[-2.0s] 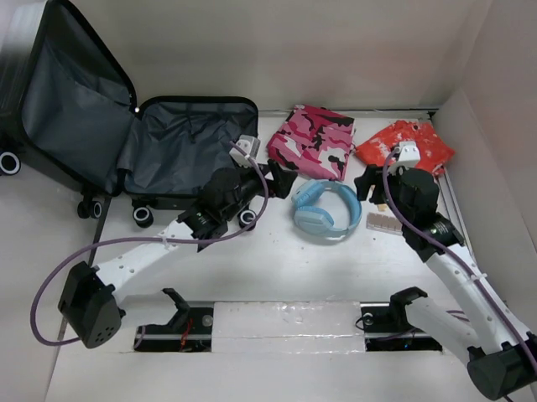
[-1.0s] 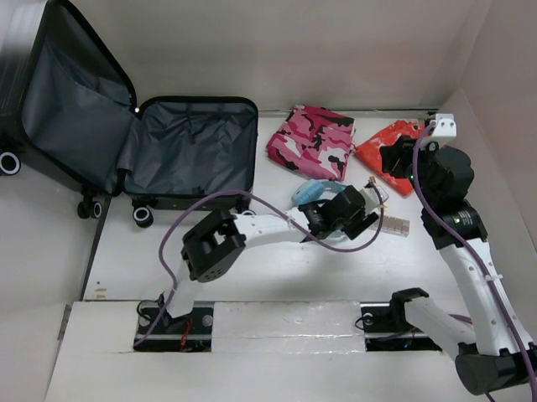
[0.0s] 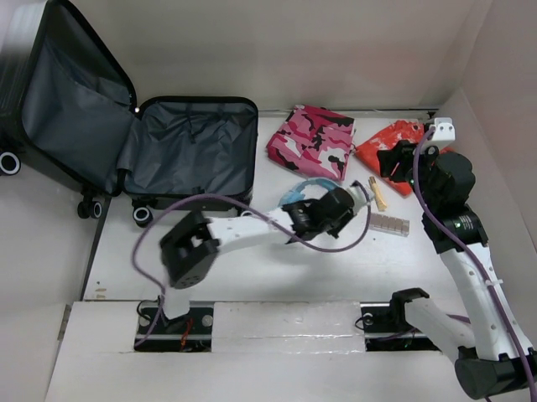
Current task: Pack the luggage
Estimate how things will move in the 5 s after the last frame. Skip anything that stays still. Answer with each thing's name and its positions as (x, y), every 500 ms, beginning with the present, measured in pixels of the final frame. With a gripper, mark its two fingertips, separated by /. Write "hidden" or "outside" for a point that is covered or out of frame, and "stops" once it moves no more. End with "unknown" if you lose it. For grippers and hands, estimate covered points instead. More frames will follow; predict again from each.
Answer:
light blue headphones: (311, 206) (200, 114) (180, 148) (181, 153) stops
pink camouflage garment: (312, 142) (312, 142) (312, 142) (312, 142) (312, 142) (312, 142) (314, 141) (314, 142) (271, 140) (227, 139) (230, 117)
robot's left gripper: (340, 218)/(343, 222) (242, 99)/(247, 98) (202, 135)/(208, 135) (216, 115)/(241, 112) (297, 160)/(323, 150) (297, 182)/(309, 167) (301, 165)/(306, 158) (298, 160)/(300, 158) (267, 76)/(270, 75) (186, 124)/(188, 123) (209, 75)/(210, 75)
robot's right gripper: (380, 150)/(395, 149) (374, 149)/(389, 148) (363, 166)/(376, 165) (363, 168)/(376, 167) (376, 166)/(390, 166) (377, 172)/(391, 171) (373, 174)/(387, 173) (380, 172)/(394, 170) (375, 172)/(389, 169) stops

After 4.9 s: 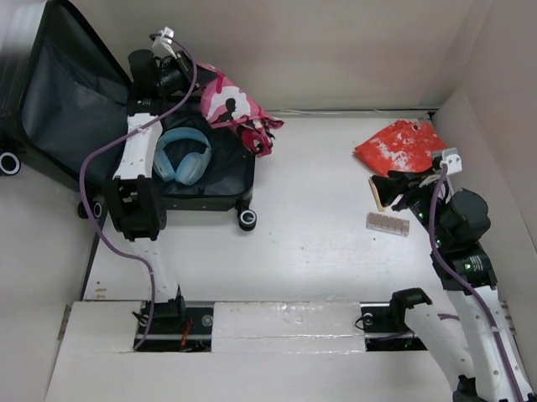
pink camouflage garment: (236, 111) (202, 148) stops
beige cosmetic tube: (378, 193) (378, 193) (378, 193) (378, 193) hidden hidden hidden hidden hidden (232, 167) (233, 172)
robot's left gripper: (212, 75)/(214, 74) (166, 139)/(167, 138) (148, 136)/(168, 123) (300, 128)/(327, 137) (363, 194)/(385, 205) (365, 185)/(387, 191) (364, 192)/(372, 194) (347, 190)/(350, 191) (275, 137)/(279, 136) (252, 155)/(280, 150) (363, 205)/(382, 226)
robot's right gripper: (374, 174)/(388, 170) (372, 172)/(386, 168) (369, 174)/(388, 169) (387, 174)/(390, 174) (408, 150)/(418, 150) (391, 156)/(400, 156) (387, 160)/(396, 158) (383, 164)/(393, 162) (378, 168)/(387, 166) (375, 168)/(384, 165) (396, 153)/(410, 151)

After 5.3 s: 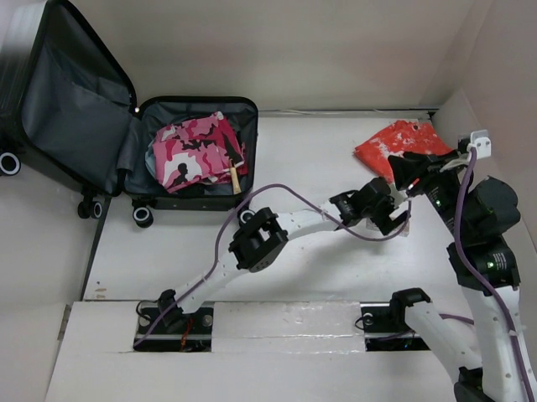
rectangular eyeshadow palette: (388, 224) (383, 222) (363, 218) hidden hidden hidden (219, 157) stops
red and white folded garment: (404, 155) (404, 155) (404, 155) (404, 155) (404, 155) (404, 155) (404, 155) (404, 155) (395, 160) (369, 169) (347, 175)
robot's left gripper: (381, 201)/(397, 226) (379, 212)/(390, 235) (354, 217)/(364, 229) (310, 192)/(324, 198) (209, 146)/(234, 135) (242, 159)/(271, 150) (281, 204)/(307, 206) (293, 209)/(316, 212) (285, 201)/(309, 202) (274, 201)/(298, 198) (301, 208)/(321, 204)
robot's right gripper: (391, 153)/(405, 151) (389, 153)/(403, 151) (386, 156)/(400, 154) (390, 158)/(405, 155) (384, 163)/(399, 159) (366, 161)/(378, 161) (369, 156)/(386, 160) (382, 166)/(385, 166) (370, 173)/(370, 173) (306, 179)/(323, 177) (354, 173)/(375, 173)

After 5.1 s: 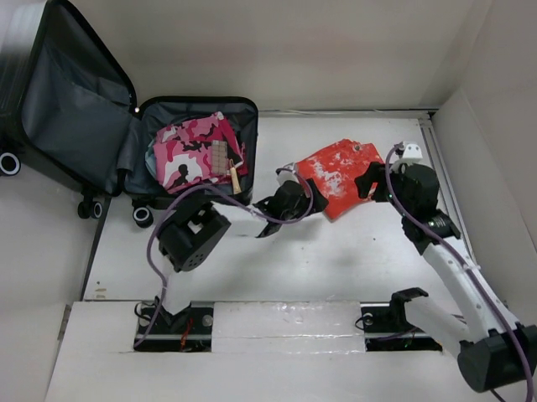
red and white folded garment: (342, 177) (346, 176) (342, 177) (301, 160) (242, 138) (203, 153) (201, 154) (201, 154) (202, 154) hidden hidden
astronaut-print wheeled suitcase: (126, 121) (126, 121) (126, 121) (126, 121) (126, 121) (126, 121) (126, 121) (126, 121) (132, 121) (175, 135) (190, 144)
robot's left gripper: (307, 207)/(327, 202) (321, 201)/(336, 191) (325, 198)/(327, 196) (301, 144)/(304, 143) (197, 133)/(200, 131) (151, 142)/(155, 139) (104, 139)/(121, 119) (53, 187)/(68, 165) (60, 152)/(62, 149) (218, 185)/(246, 189) (252, 175)/(284, 182)
robot's right gripper: (357, 178)/(378, 177) (361, 180)/(382, 178) (360, 189)/(380, 183) (359, 192)/(379, 184) (356, 196)/(375, 188) (348, 199)/(366, 190) (328, 201)/(331, 199) (301, 219)/(309, 210) (298, 220)/(306, 211) (297, 215)/(309, 206) (309, 193)/(309, 193)

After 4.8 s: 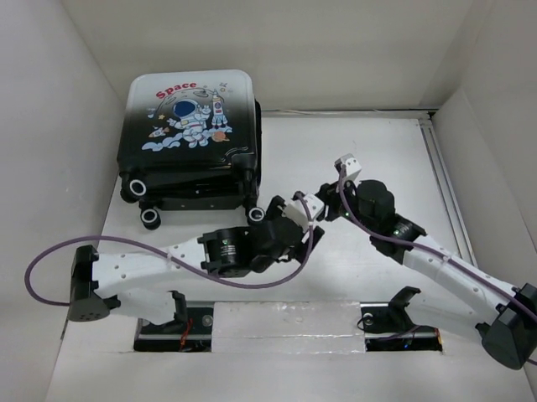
astronaut-print wheeled suitcase: (190, 144) (190, 144) (190, 144) (200, 145) (247, 149) (271, 153) (284, 157) (282, 160) (281, 169) (280, 179) (280, 179)
robot's left gripper: (287, 217)/(312, 237) (135, 101)/(155, 85) (97, 141)/(110, 124) (113, 148)/(122, 133) (175, 145)/(188, 134) (216, 167)/(230, 157) (211, 190)/(215, 185) (233, 207)/(236, 205) (233, 243)/(253, 241) (226, 157)/(246, 147) (172, 134)/(182, 121)
robot's right gripper: (304, 200)/(314, 195) (299, 187)/(299, 187) (272, 159)/(282, 156) (262, 155)/(270, 153) (309, 174)/(318, 174) (363, 158)/(373, 159) (342, 139)/(348, 139) (328, 127)/(338, 126) (308, 109)/(325, 106) (365, 142)/(365, 142) (361, 196)/(361, 196)

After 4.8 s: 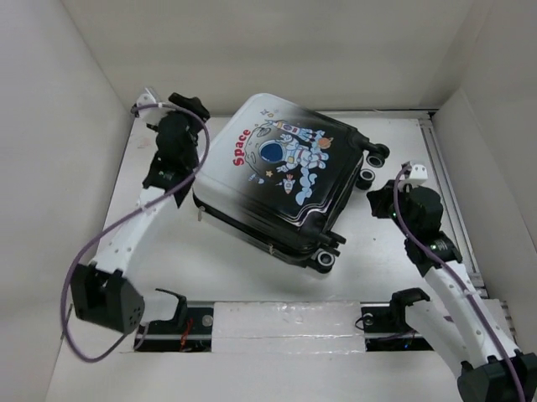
astronaut-print wheeled suitcase: (280, 179) (280, 179) (278, 169) (280, 168) (283, 167) (285, 166) (285, 166) (285, 166) (281, 166) (272, 164) (269, 164)
robot's left gripper: (183, 112)/(197, 99) (193, 170)/(202, 158) (195, 204)/(205, 192) (227, 226)/(238, 219) (237, 224)/(242, 222) (239, 222)/(245, 219) (200, 118)/(210, 108) (202, 132)/(211, 123) (211, 163)/(217, 154) (189, 171)/(201, 151) (215, 147)/(224, 140)
robot's right gripper: (368, 192)/(368, 192) (343, 195)/(343, 195) (329, 150)/(329, 150) (310, 92)/(320, 90) (359, 185)/(359, 185) (351, 207)/(352, 206) (349, 199)/(352, 200) (353, 199)/(356, 199) (339, 194)/(342, 194) (331, 183)/(337, 184) (342, 201)/(344, 201)

